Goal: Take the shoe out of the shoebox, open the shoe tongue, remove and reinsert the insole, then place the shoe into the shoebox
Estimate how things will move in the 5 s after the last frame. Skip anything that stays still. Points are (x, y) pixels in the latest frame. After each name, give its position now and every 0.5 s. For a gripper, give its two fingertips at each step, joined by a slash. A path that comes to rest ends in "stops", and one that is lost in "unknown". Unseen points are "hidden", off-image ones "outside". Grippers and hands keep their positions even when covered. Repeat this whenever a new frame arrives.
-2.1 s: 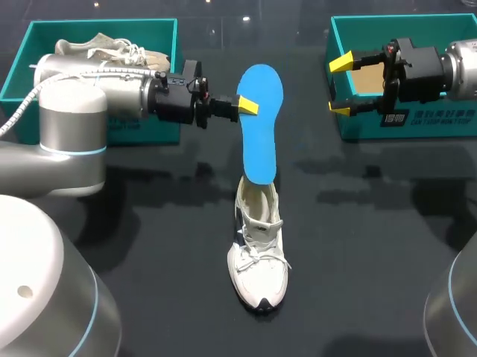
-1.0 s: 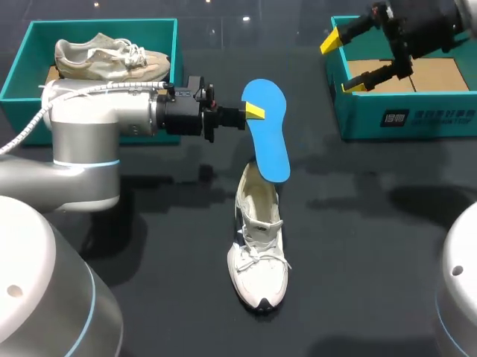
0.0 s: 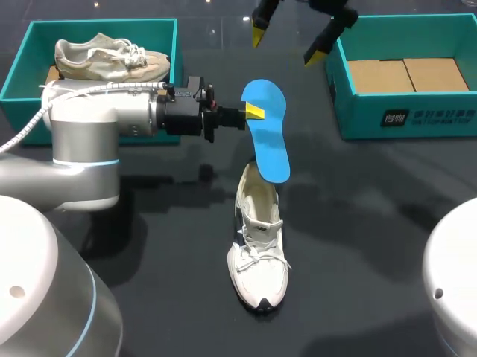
blue and black insole: (268, 129) (268, 129) (268, 129) (268, 129) (268, 129) (268, 129) (266, 126) (263, 122) (259, 111) (253, 90) (250, 76)
robot's left gripper: (264, 117)/(264, 115) (264, 117)/(264, 115) (264, 117)/(264, 115) (264, 117)/(264, 115) (264, 117)/(264, 115) (264, 117)/(264, 115) (264, 117)/(264, 115) (264, 117)/(264, 115) (248, 99)/(248, 98) (244, 90)/(244, 90) (249, 84)/(249, 85)
robot's right gripper: (252, 45)/(299, 61) (229, 63)/(280, 70) (229, 72)/(282, 70) (230, 65)/(282, 71) (254, 50)/(300, 69) (282, 66)/(319, 92) (295, 84)/(319, 117) (298, 92)/(306, 129) (299, 99)/(303, 134) (296, 98)/(299, 134) (296, 98)/(299, 133)

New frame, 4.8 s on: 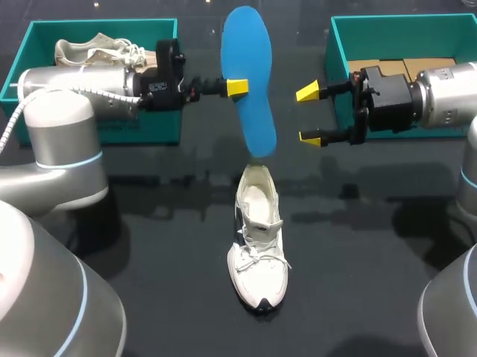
blue and black insole: (250, 78) (251, 74) (248, 79) (247, 92) (247, 99) (248, 101) (249, 98) (254, 97) (266, 101) (274, 104) (277, 105)
robot's left gripper: (248, 84)/(248, 85) (248, 85)/(247, 87) (245, 90)/(244, 92) (250, 100)/(250, 103) (245, 103)/(245, 105) (241, 92)/(241, 95) (237, 89)/(236, 91) (250, 93)/(250, 95) (261, 98)/(261, 100) (270, 102)/(270, 104) (272, 102)/(272, 104)
robot's right gripper: (296, 98)/(299, 134) (296, 98)/(299, 133) (296, 98)/(299, 133) (296, 98)/(299, 133) (296, 98)/(299, 133) (296, 97)/(299, 133) (296, 97)/(299, 133) (284, 102)/(287, 136) (278, 100)/(282, 134) (274, 108)/(275, 125) (272, 112)/(272, 121)

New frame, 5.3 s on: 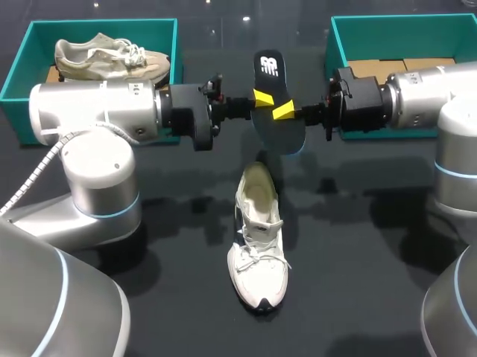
blue and black insole: (277, 106) (285, 109) (286, 112) (285, 114) (287, 121) (283, 125) (277, 129) (271, 130) (265, 131) (261, 130) (262, 129)
robot's left gripper: (273, 103)/(272, 105) (243, 95)/(236, 125) (238, 100)/(226, 142) (230, 111)/(218, 155) (235, 127)/(228, 167) (238, 142)/(228, 176) (232, 153)/(226, 186) (228, 167)/(221, 201) (225, 176)/(218, 210) (229, 183)/(222, 216) (231, 181)/(226, 214)
robot's right gripper: (273, 115)/(273, 117) (281, 118)/(281, 120) (283, 122)/(283, 123) (279, 121)/(279, 123) (282, 132)/(282, 134) (279, 136)/(279, 137) (272, 142)/(271, 142) (267, 147)/(267, 147) (259, 147)/(259, 147) (255, 149)/(255, 149) (255, 150)/(255, 149)

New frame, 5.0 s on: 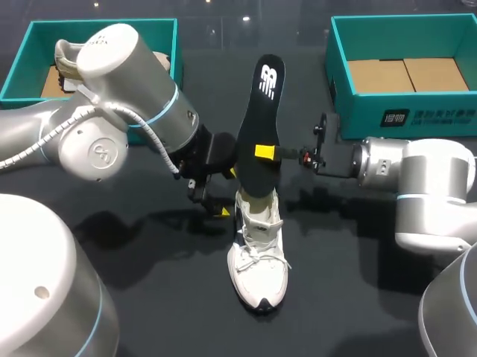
blue and black insole: (262, 129) (261, 129) (261, 129) (258, 132) (263, 143) (265, 154) (260, 167) (262, 176) (257, 177) stops
robot's right gripper: (255, 150)/(255, 149) (255, 148)/(255, 147) (254, 150)/(255, 149) (251, 154)/(251, 153) (256, 163)/(256, 163) (257, 173)/(257, 172) (254, 186)/(254, 185) (255, 197)/(255, 196) (251, 199)/(251, 196) (249, 192)/(249, 189) (249, 181)/(249, 178)

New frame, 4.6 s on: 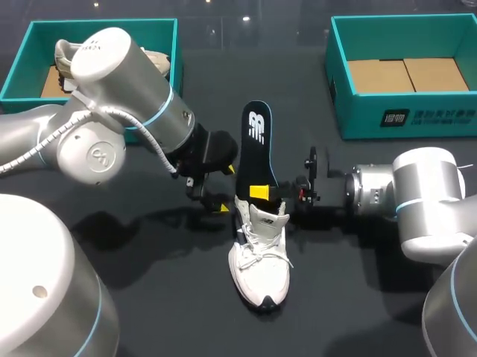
blue and black insole: (257, 175) (257, 175) (259, 181) (260, 196) (258, 196) (259, 196) (260, 208) (260, 216) (261, 220) (261, 228) (262, 231)
robot's right gripper: (249, 190)/(249, 187) (249, 179)/(249, 175) (251, 181)/(251, 181) (252, 198)/(252, 198) (246, 191)/(246, 187) (246, 176)/(246, 173) (249, 189)/(249, 188) (246, 194)/(245, 191) (247, 177)/(247, 176) (248, 194)/(248, 193) (244, 185)/(245, 180)

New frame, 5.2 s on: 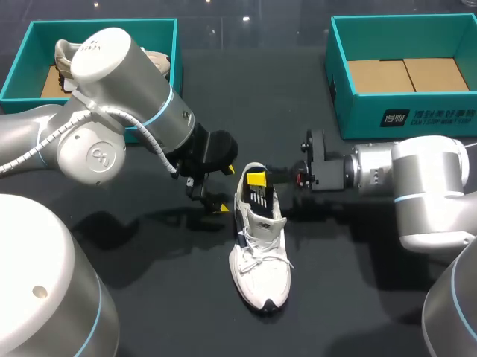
blue and black insole: (262, 231) (262, 240) stops
robot's left gripper: (230, 176)/(225, 210) (230, 176)/(225, 210) (230, 176)/(225, 210) (230, 176)/(225, 210) (230, 176)/(225, 210) (228, 176)/(223, 210) (217, 171)/(210, 205) (201, 165)/(195, 199) (186, 159)/(179, 193) (170, 143)/(158, 175) (163, 138)/(151, 170)
robot's right gripper: (247, 178)/(247, 175) (248, 191)/(248, 191) (243, 188)/(245, 184) (248, 177)/(249, 176) (246, 191)/(247, 190) (245, 183)/(248, 177) (255, 174)/(260, 168) (273, 155)/(277, 155) (286, 140)/(293, 144) (294, 134)/(295, 135) (292, 136)/(292, 136)

